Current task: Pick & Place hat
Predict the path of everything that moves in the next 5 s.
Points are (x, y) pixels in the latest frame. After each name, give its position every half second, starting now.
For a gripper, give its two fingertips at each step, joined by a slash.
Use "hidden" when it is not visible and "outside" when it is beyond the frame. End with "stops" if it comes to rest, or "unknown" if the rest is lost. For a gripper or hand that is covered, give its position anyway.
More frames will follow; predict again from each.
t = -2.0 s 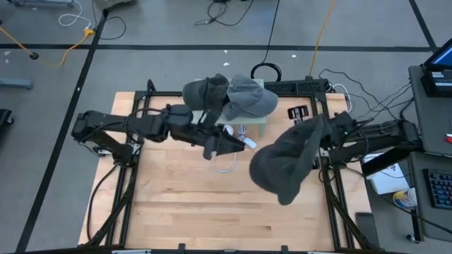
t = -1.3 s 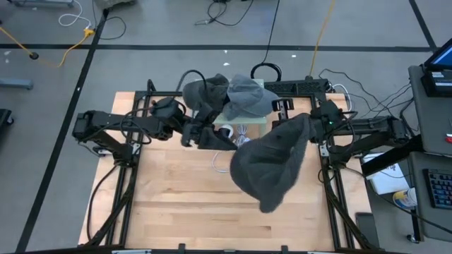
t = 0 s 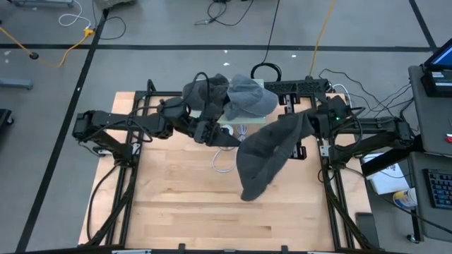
dark gray baseball cap: (269, 152) (272, 162) (270, 159) (269, 158) (272, 161) (269, 159) (260, 136) (251, 118) (244, 114) (237, 109) (243, 107)
robot's left gripper: (242, 145)/(239, 145) (238, 148)/(232, 147) (240, 146)/(235, 145) (238, 145)/(233, 145) (234, 144)/(233, 144) (229, 141)/(228, 141) (221, 123)/(221, 123) (202, 102)/(202, 103) (191, 103)/(190, 103) (205, 107)/(205, 107) (218, 107)/(218, 107)
robot's right gripper: (275, 133)/(275, 133) (271, 139)/(271, 139) (271, 133)/(271, 132) (270, 133)/(270, 133) (269, 133)/(267, 128) (284, 140)/(277, 123) (290, 137)/(281, 124) (277, 127)/(270, 122) (268, 117)/(262, 114) (270, 110)/(263, 109) (270, 113)/(262, 114)

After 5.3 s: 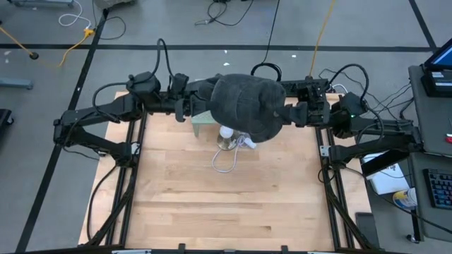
dark gray baseball cap: (247, 105) (257, 119) (280, 121) (278, 88) (259, 73) (246, 63) (232, 68) (220, 74) (208, 79) (197, 85) (203, 85)
robot's left gripper: (218, 104)/(218, 104) (217, 106)/(217, 108) (202, 113)/(203, 116) (194, 117)/(192, 120) (192, 119)/(190, 123) (193, 114)/(192, 117) (185, 105)/(184, 112) (171, 104)/(170, 112) (173, 107)/(172, 114) stops
robot's right gripper: (276, 110)/(273, 111) (289, 105)/(288, 105) (295, 99)/(294, 99) (270, 87)/(270, 86) (250, 69)/(250, 69) (243, 47)/(243, 47) (231, 41)/(231, 41) (222, 42)/(222, 42) (212, 48)/(212, 48) (195, 65)/(195, 65) (201, 69)/(201, 69)

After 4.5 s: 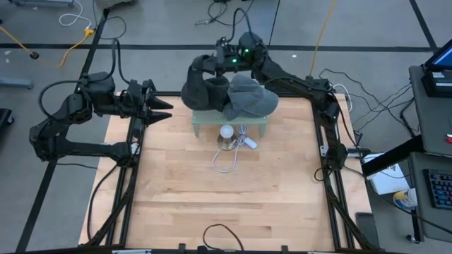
dark gray baseball cap: (197, 85) (203, 85) (206, 88) (208, 91) (207, 93) stops
robot's left gripper: (173, 107)/(172, 115) (173, 108)/(172, 115) (173, 108)/(172, 115) (174, 106)/(173, 114) (175, 107)/(174, 114) (175, 107)/(174, 115) (175, 107)/(174, 115) (175, 107)/(174, 115) (175, 105)/(175, 113) (175, 100)/(175, 107) (174, 97)/(175, 105)
robot's right gripper: (195, 65)/(195, 65) (201, 69)/(201, 69) (206, 73)/(207, 73) (213, 81)/(213, 81) (212, 78)/(214, 80) (215, 76)/(220, 81) (224, 64)/(230, 66) (218, 71)/(220, 67) (219, 80)/(219, 80) (218, 88)/(218, 88) (223, 82)/(224, 77)

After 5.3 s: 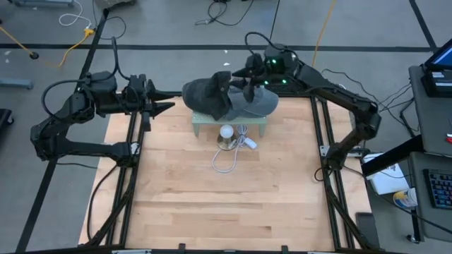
robot's left gripper: (174, 96)/(175, 103) (174, 96)/(175, 103) (172, 96)/(173, 104) (180, 105)/(180, 113) (178, 120)/(178, 127) (172, 124)/(172, 131) (170, 125)/(171, 132) (173, 124)/(175, 130) stops
robot's right gripper: (229, 84)/(231, 77) (246, 100)/(248, 93) (268, 117)/(269, 110) (276, 132)/(277, 125) (277, 139)/(278, 132) (278, 135)/(279, 129) (281, 126)/(284, 122) (286, 122)/(290, 119) (290, 125)/(295, 121) (289, 120)/(294, 117) (289, 120)/(294, 117)

